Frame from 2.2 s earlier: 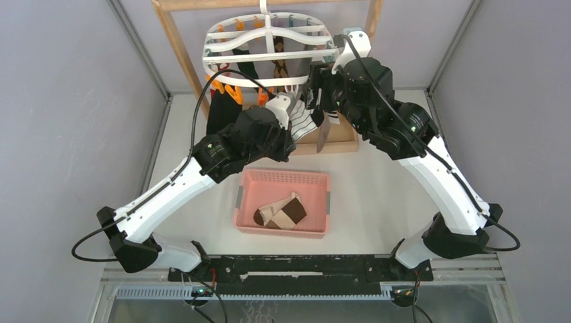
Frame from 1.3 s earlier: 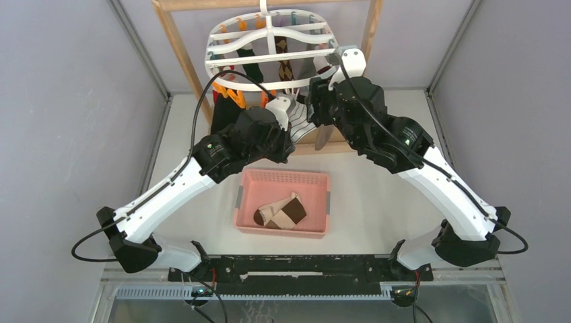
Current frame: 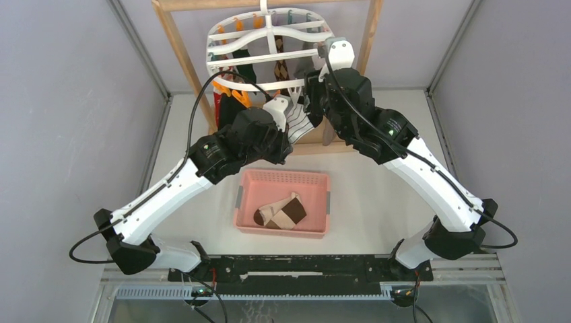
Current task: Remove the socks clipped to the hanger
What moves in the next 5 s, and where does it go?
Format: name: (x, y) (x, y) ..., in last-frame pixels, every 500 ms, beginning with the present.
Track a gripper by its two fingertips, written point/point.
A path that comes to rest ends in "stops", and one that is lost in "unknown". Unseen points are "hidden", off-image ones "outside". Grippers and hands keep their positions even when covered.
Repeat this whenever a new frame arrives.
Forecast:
white striped sock: (298, 120) (296, 120) (291, 128) (282, 145) (281, 147) (278, 157) (273, 173) (270, 188) stops
black sock: (232, 118) (221, 114) (225, 114) (224, 116) (236, 118) (244, 121) (252, 123) (257, 123) (260, 122) (271, 123) (270, 121)
red Christmas sock: (220, 100) (216, 96) (216, 96) (217, 97) (222, 103) (224, 109) (229, 114) (234, 117) (234, 118) stops
robot's left gripper: (290, 148)/(290, 148) (290, 149)/(290, 149) (284, 153)/(284, 153) (281, 157)/(281, 157) (280, 157)/(280, 157) (276, 165)/(276, 165) (268, 182)/(269, 182) (260, 190)/(273, 192) (256, 182)/(283, 185) (263, 170)/(289, 172) (275, 159)/(302, 163)
robot's right gripper: (307, 88)/(322, 85) (312, 85)/(312, 85) (311, 86)/(311, 86) (310, 88)/(316, 87) (309, 96)/(329, 93) (321, 108)/(342, 105) (323, 112)/(344, 109) (323, 118)/(344, 115) (320, 124)/(341, 120) (303, 125)/(324, 121) (298, 125)/(321, 123)

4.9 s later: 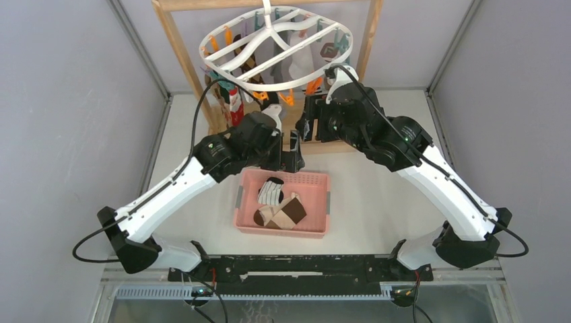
black sock: (271, 121) (266, 121) (264, 123) (262, 124) (261, 126) (242, 123) (242, 124) (235, 122) (239, 122) (230, 122) (241, 124)
red Christmas sock: (236, 114) (241, 116) (237, 116) (234, 115) (230, 115) (226, 110) (224, 110) (222, 105) stops
robot's left gripper: (275, 160)/(302, 163) (261, 157)/(288, 159) (246, 155)/(272, 156) (230, 165)/(257, 164) (221, 162)/(249, 159) (216, 167)/(243, 164) (208, 173)/(235, 169) (206, 173)/(233, 169) (208, 172)/(236, 168) (209, 170)/(237, 167) (210, 165)/(237, 161)
robot's right gripper: (298, 125)/(320, 122) (333, 120)/(356, 120) (332, 133)/(351, 133) (301, 137)/(318, 134) (295, 150)/(310, 146) (276, 149)/(286, 144) (264, 144)/(274, 140) (255, 147)/(264, 144) (243, 139)/(251, 135) (238, 138)/(238, 138) (255, 138)/(255, 138)

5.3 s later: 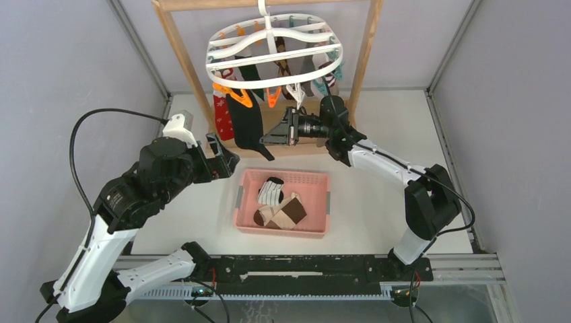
black sock: (247, 125) (250, 132) (250, 136) (250, 140) (250, 141) (250, 142) (251, 142) (251, 142) (251, 142) (254, 143) (262, 157)
red Christmas sock: (224, 105) (224, 108) (227, 111) (229, 113) stops
robot's left gripper: (210, 161)/(238, 156) (214, 129)/(242, 122) (209, 112)/(237, 103) (214, 108)/(240, 99) (218, 106)/(242, 96) (224, 103)/(248, 94) (230, 102)/(251, 94) (236, 102)/(254, 95) (233, 101)/(254, 92) (235, 95)/(247, 90) (241, 93)/(244, 92)
robot's right gripper: (260, 140)/(260, 140) (262, 155)/(262, 155) (262, 159)/(262, 159) (259, 161)/(259, 161) (259, 162)/(259, 162) (259, 164)/(259, 164) (259, 164)/(259, 164) (260, 164)/(260, 164) (260, 166)/(260, 166) (260, 168)/(260, 168) (260, 173)/(260, 173)

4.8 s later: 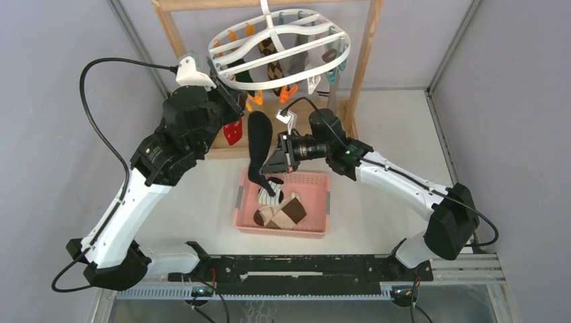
black sock: (260, 152) (266, 170) (273, 188) (281, 201) (291, 203) (301, 205) (308, 207) stops
red Christmas sock: (233, 114) (233, 116) (233, 118) (235, 120) (241, 122) (246, 125) (249, 127) (248, 127) stops
robot's left gripper: (241, 93)/(244, 92) (240, 96)/(243, 95) (232, 110)/(243, 106) (223, 123)/(242, 116) (219, 131)/(237, 124) (218, 134)/(235, 127) (214, 138)/(238, 127) (211, 156)/(236, 145) (234, 151)/(260, 144) (235, 145)/(262, 140) (238, 136)/(260, 133)
robot's right gripper: (260, 172)/(260, 172) (264, 177)/(264, 177) (275, 189)/(275, 189) (285, 203)/(285, 203) (302, 201)/(302, 201) (315, 197)/(320, 196) (314, 195)/(327, 190) stops

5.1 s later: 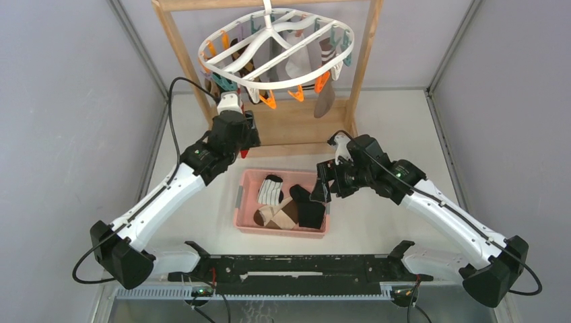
red Christmas sock: (244, 124) (250, 125) (256, 126) (267, 126) (271, 122) (269, 120) (265, 120) (262, 121) (264, 123) stops
robot's left gripper: (239, 134)/(256, 132) (251, 134)/(252, 134) (261, 132)/(262, 132) (270, 128)/(271, 127) (276, 120)/(277, 119) (277, 123)/(277, 122) (275, 129)/(276, 128) (272, 138)/(275, 135) (254, 149)/(273, 136) (238, 137)/(256, 125) (232, 105)/(249, 98)
robot's right gripper: (312, 197)/(330, 190) (313, 194)/(330, 189) (306, 166)/(317, 172) (296, 144)/(303, 157) (293, 136)/(298, 152) (285, 126)/(288, 144) (282, 119)/(283, 133) (278, 129)/(278, 129) (281, 134)/(281, 134) stops

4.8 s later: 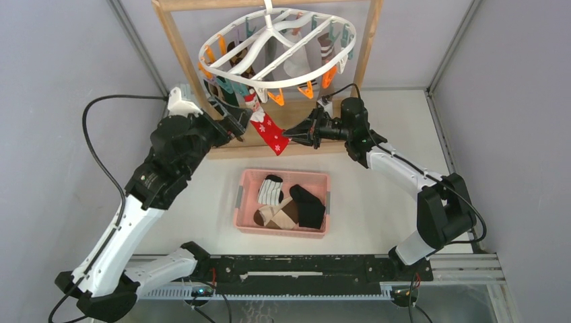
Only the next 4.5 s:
red Christmas sock: (267, 125) (267, 125) (267, 125) (268, 125) (269, 125) (292, 163) (293, 182) (297, 195) (306, 202) (311, 205)
white round clip hanger: (277, 48) (277, 48) (277, 48) (277, 48) (278, 48) (280, 48) (270, 49) (262, 51) stops
robot's left gripper: (229, 120)/(250, 110) (235, 102)/(251, 97) (232, 91)/(244, 86) (238, 90)/(249, 86) (241, 85)/(246, 83) (243, 83)/(244, 83) (239, 88)/(241, 87) (226, 90)/(228, 89) (227, 92)/(229, 92) (232, 93)/(234, 93)
robot's right gripper: (282, 135)/(282, 135) (283, 136)/(283, 136) (283, 136)/(283, 136) (283, 136)/(283, 136) (283, 138)/(283, 138) (283, 140)/(283, 140) (296, 164)/(296, 164) (300, 189)/(300, 189) (300, 192)/(310, 192) (307, 186)/(319, 185)

